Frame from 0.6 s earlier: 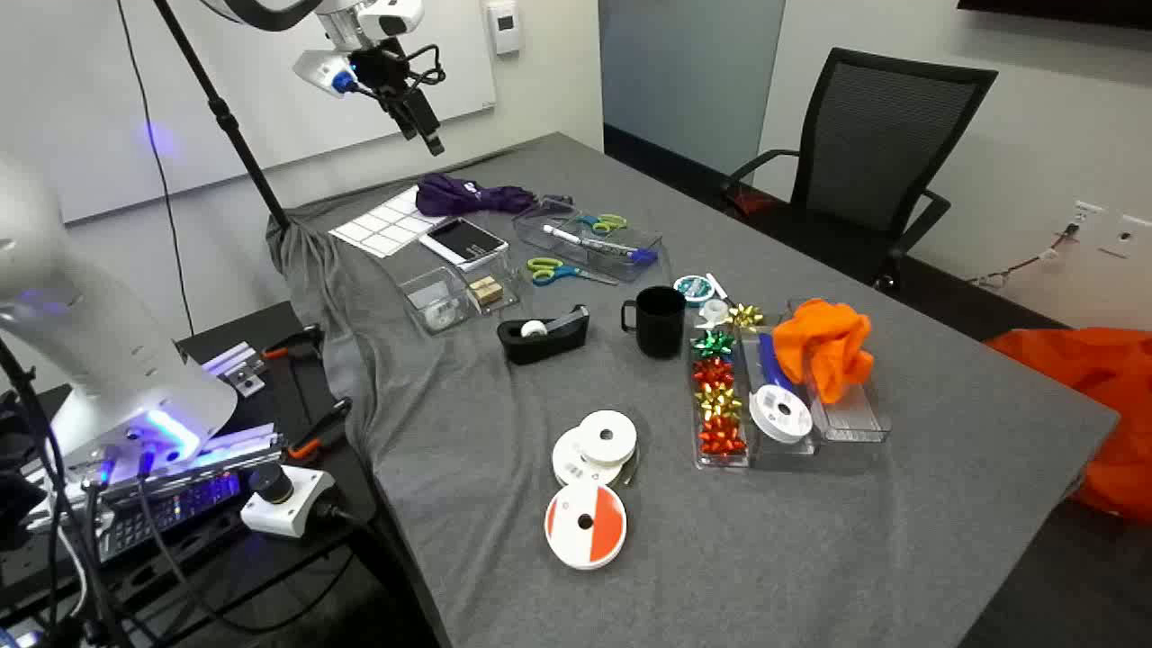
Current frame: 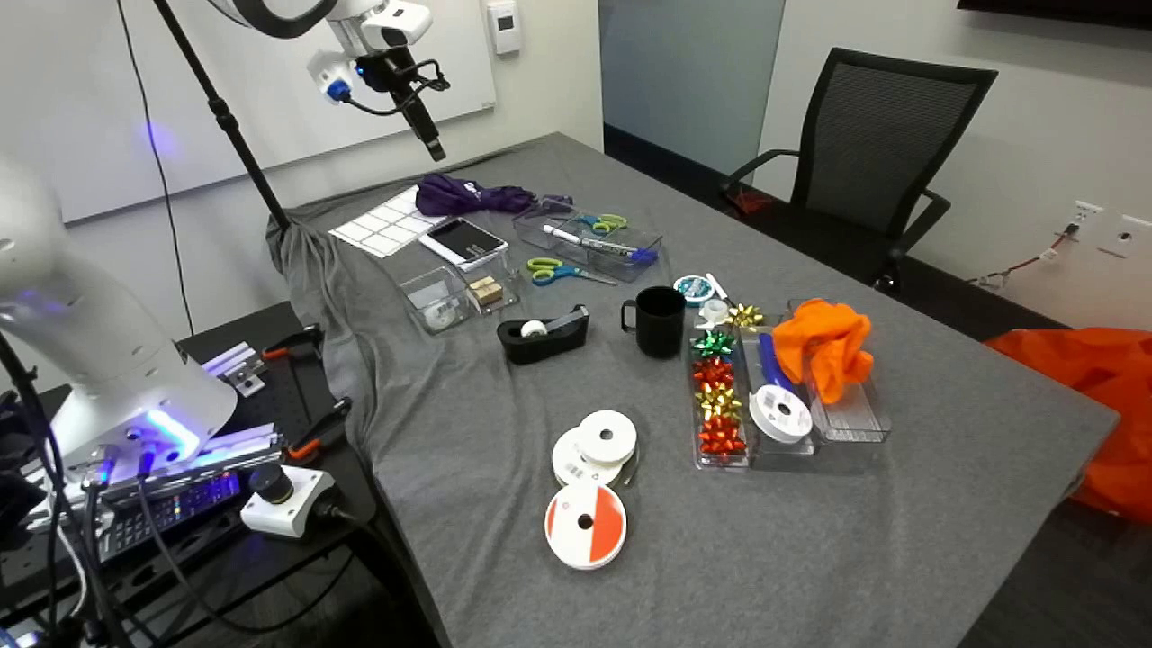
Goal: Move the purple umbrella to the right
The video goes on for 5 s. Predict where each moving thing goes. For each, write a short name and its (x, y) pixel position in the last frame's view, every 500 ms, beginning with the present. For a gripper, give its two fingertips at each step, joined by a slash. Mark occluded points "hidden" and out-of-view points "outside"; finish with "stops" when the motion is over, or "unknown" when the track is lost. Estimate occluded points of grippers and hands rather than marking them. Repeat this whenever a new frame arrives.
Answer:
gripper: (441, 154)/(424, 135) (478, 164)/(476, 137) (480, 162)/(478, 135) (480, 154)/(483, 126) (497, 166)/(502, 140) (506, 184)/(512, 161) (505, 200)/(514, 178) (511, 206)/(522, 183) (515, 209)/(525, 187) (517, 212)/(523, 199) (517, 210)/(521, 203)

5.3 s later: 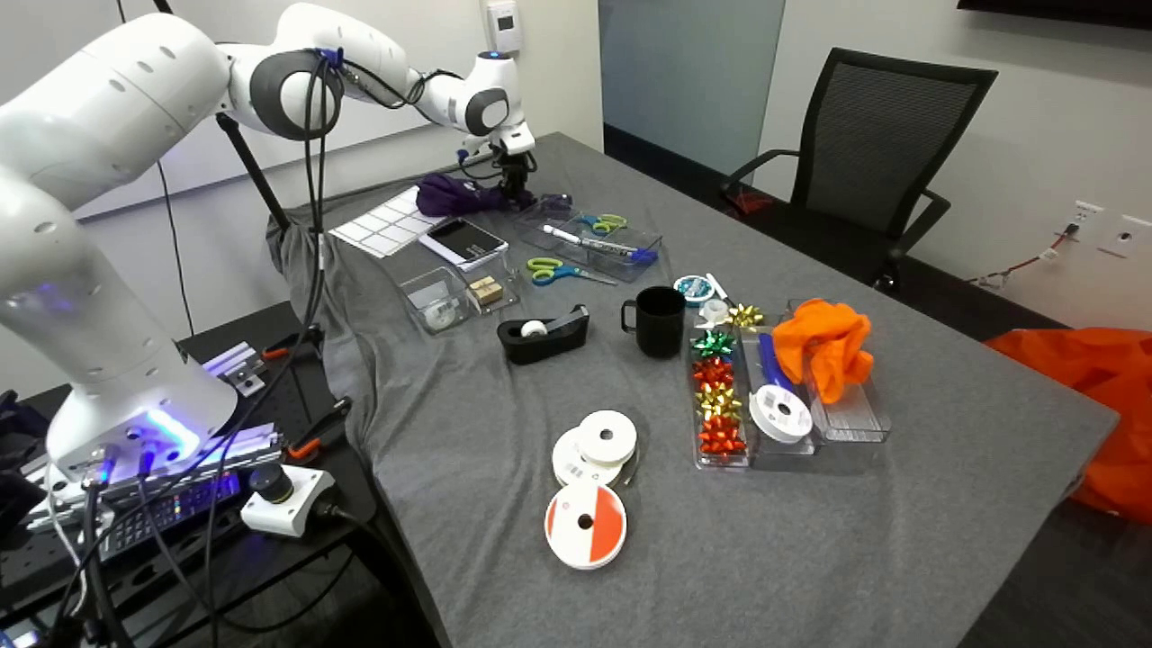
purple folded umbrella: (479, 196) (484, 179) (466, 193) (447, 209) (427, 229) (401, 269) (387, 289) (386, 289) (392, 279) stops
gripper: (518, 208)/(521, 202) (521, 179)/(524, 172) (511, 168)/(513, 162) (492, 179)/(492, 175) (480, 200)/(475, 197) (453, 233)/(443, 231) (445, 253)/(435, 252) (446, 254)/(439, 251) (449, 248)/(445, 245) (453, 247)/(448, 241) (461, 235)/(450, 225)

